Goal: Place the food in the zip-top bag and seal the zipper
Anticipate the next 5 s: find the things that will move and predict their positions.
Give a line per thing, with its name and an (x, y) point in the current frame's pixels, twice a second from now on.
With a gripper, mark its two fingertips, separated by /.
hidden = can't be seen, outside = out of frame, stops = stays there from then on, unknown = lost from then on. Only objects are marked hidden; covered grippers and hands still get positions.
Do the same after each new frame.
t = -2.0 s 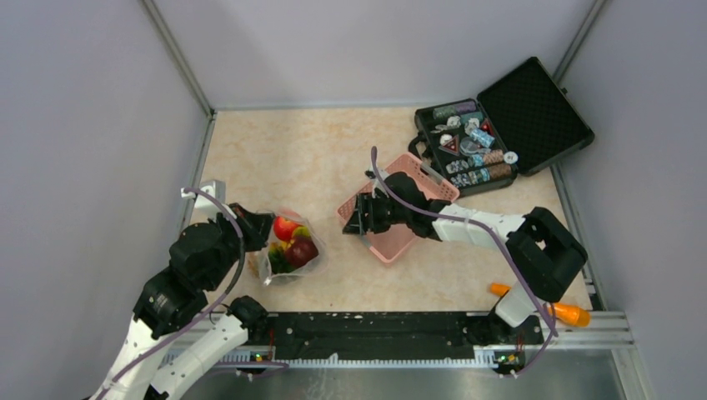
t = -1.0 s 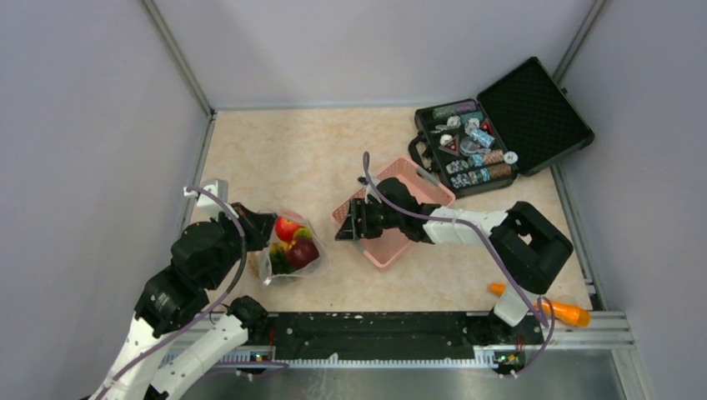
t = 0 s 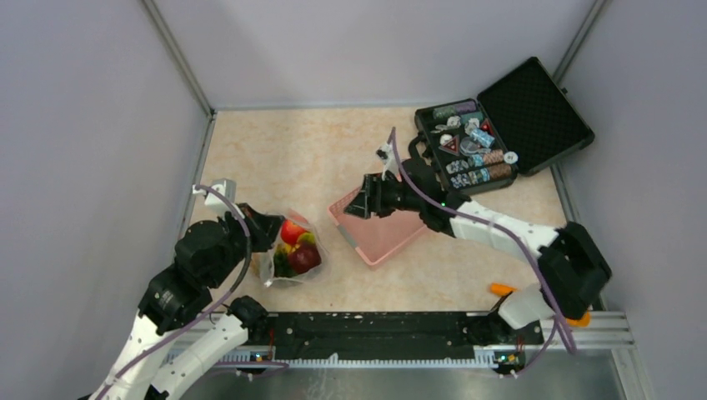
clear zip-top bag of toy fruit: (291, 250) (294, 249) (297, 248) (303, 248) (306, 248) (312, 247) (321, 243) (329, 238) (336, 233) stops
robot's left gripper: (282, 217)/(282, 217) (289, 215)/(289, 215) (295, 216)/(295, 216) (300, 217)/(300, 217) (309, 221)/(309, 221) (301, 220)/(312, 222) (295, 221)/(317, 238) (303, 219)/(323, 240) (327, 225)/(346, 253) (347, 234)/(371, 260) (347, 232)/(368, 248)
robot's right gripper: (344, 210)/(357, 207) (318, 231)/(334, 214) (317, 222)/(332, 208) (321, 220)/(328, 212) (316, 218)/(322, 212) (322, 214)/(323, 213) (351, 193)/(352, 193) (350, 195)/(350, 195) (355, 187)/(356, 187) stops

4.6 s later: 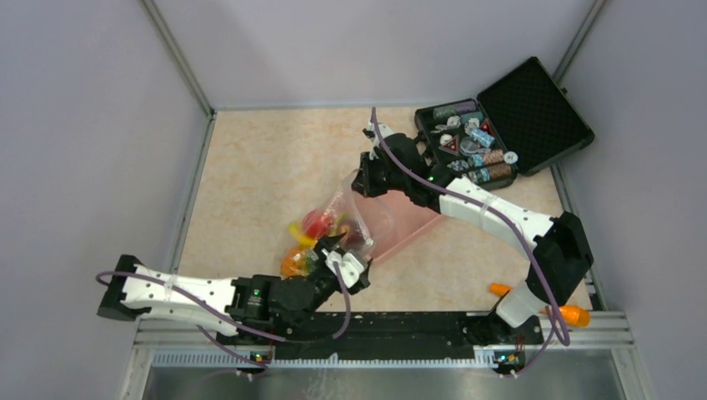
robot's left gripper: (348, 234)/(371, 258) (344, 231)/(367, 248) (346, 232)/(366, 245) (341, 233)/(341, 233) (303, 227)/(303, 227) (308, 228)/(308, 228) (320, 233)/(320, 233) (320, 234)/(320, 234) (325, 234)/(325, 234) (318, 232)/(318, 232) (293, 222)/(320, 242)
robot's right gripper: (352, 186)/(353, 186) (351, 189)/(351, 189) (350, 190)/(351, 190) (353, 192)/(354, 192) (354, 200)/(368, 189) (353, 218)/(360, 193) (321, 226)/(320, 205) (320, 242)/(317, 219) (317, 235)/(316, 229) (317, 226)/(317, 225) (317, 217)/(317, 216)

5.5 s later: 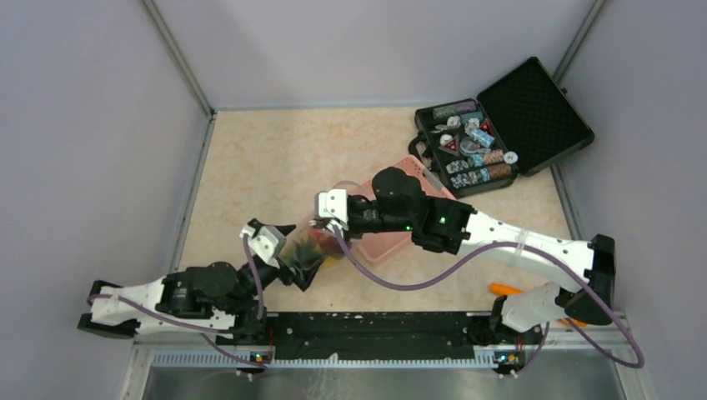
clear zip-top bag of toy fruit: (320, 239) (320, 240) (319, 241) (319, 242) (320, 244) (323, 246) (327, 248) (331, 251) stops
robot's left gripper: (297, 226)/(326, 253) (308, 220)/(337, 246) (333, 220)/(346, 236) (330, 229)/(330, 229) (326, 222)/(326, 222) (318, 217)/(338, 236) (307, 212)/(334, 239) (321, 175)/(355, 185) (364, 190)/(392, 202) (375, 204)/(398, 218) (377, 218)/(384, 223)
robot's right gripper: (313, 223)/(313, 222) (313, 227)/(313, 226) (314, 224)/(314, 223) (315, 223)/(315, 222) (325, 210)/(325, 209) (327, 229)/(327, 228) (352, 245)/(352, 244) (362, 273)/(361, 272) stops

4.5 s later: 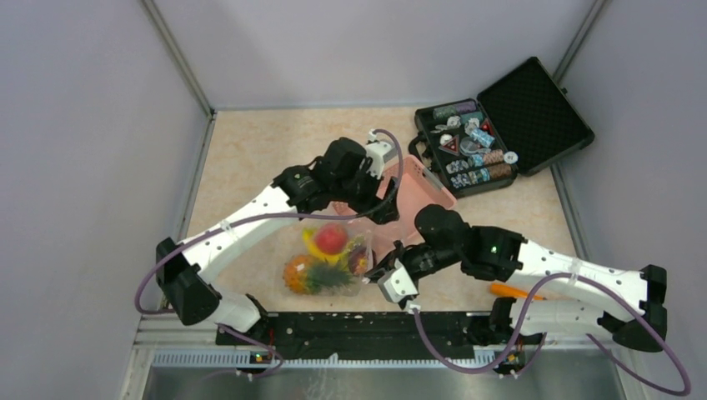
clear zip-top bag of toy fruit: (331, 255) (331, 255) (329, 247) (321, 213) (314, 205) (306, 212) (302, 219) (305, 222) (316, 217) stops
pink plastic basket: (393, 209) (393, 209) (395, 208) (400, 204) (401, 203) (401, 203) (367, 175) (353, 155) stops
robot's left gripper: (374, 203)/(398, 217) (377, 217)/(385, 223) (375, 212)/(375, 212) (325, 160)/(325, 160) (309, 161)/(309, 161) (284, 169)/(284, 169) (281, 177)/(281, 177) (293, 180)/(293, 180) (310, 166)/(310, 166) stops
robot's right gripper: (366, 278)/(365, 277) (365, 274)/(364, 274) (366, 277)/(360, 261) (358, 244)/(370, 216) (340, 237)/(359, 224) (409, 222)/(431, 229) (370, 199)/(391, 208) (370, 193)/(391, 192) (343, 251)/(370, 230) (318, 245)/(352, 228) (315, 245)/(344, 235)

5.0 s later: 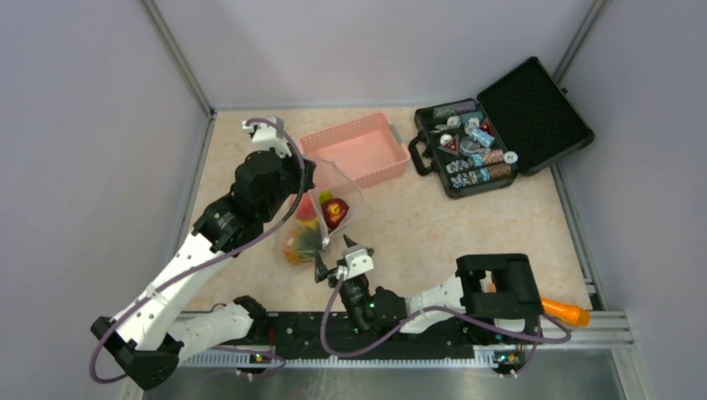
clear zip-top bag of toy fruit: (318, 215) (321, 217) (351, 243) (357, 248) (362, 252) (361, 250) (357, 244) (352, 235) (350, 234) (351, 234) (357, 238)
robot's left gripper: (313, 163)/(313, 163) (306, 162)/(311, 161) (281, 158)/(317, 157) (285, 173)/(320, 184) (293, 191)/(324, 206) (301, 199)/(324, 210) (302, 202)/(302, 202) (298, 203)/(298, 203) (305, 202)/(305, 202) (303, 203)/(303, 203) (294, 179)/(322, 201)
robot's right gripper: (315, 244)/(342, 234) (337, 228)/(338, 228) (343, 200)/(343, 199) (367, 221)/(367, 220) (370, 226)/(370, 226) (372, 227)/(372, 226) (381, 210)/(381, 210) (378, 217)/(380, 210) (370, 225)/(375, 203) (368, 213)/(368, 212) (368, 217)/(368, 217)

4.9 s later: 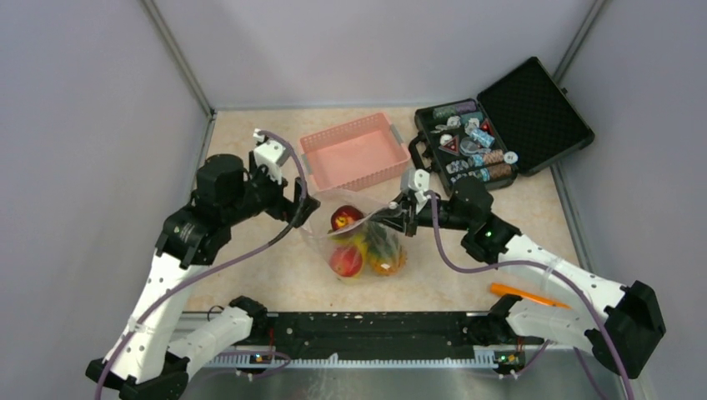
clear zip-top bag of toy fruit: (357, 235) (357, 249) (357, 253) stops
robot's left gripper: (289, 184)/(319, 203) (356, 181)/(365, 216) (384, 191)/(393, 220) (392, 206)/(394, 214) (395, 217)/(395, 217) (388, 216)/(389, 216) (382, 216)/(382, 216) (379, 216)/(379, 216) (379, 213)/(379, 213) (369, 218)/(369, 218) (372, 217)/(372, 217)
robot's right gripper: (368, 215)/(368, 215) (368, 227)/(368, 226) (368, 229)/(368, 228) (369, 227)/(369, 226) (370, 234)/(370, 233) (375, 226)/(375, 225) (377, 227)/(378, 218) (375, 218)/(375, 218) (380, 214)/(380, 213) (378, 220)/(382, 209) (374, 215)/(376, 208)

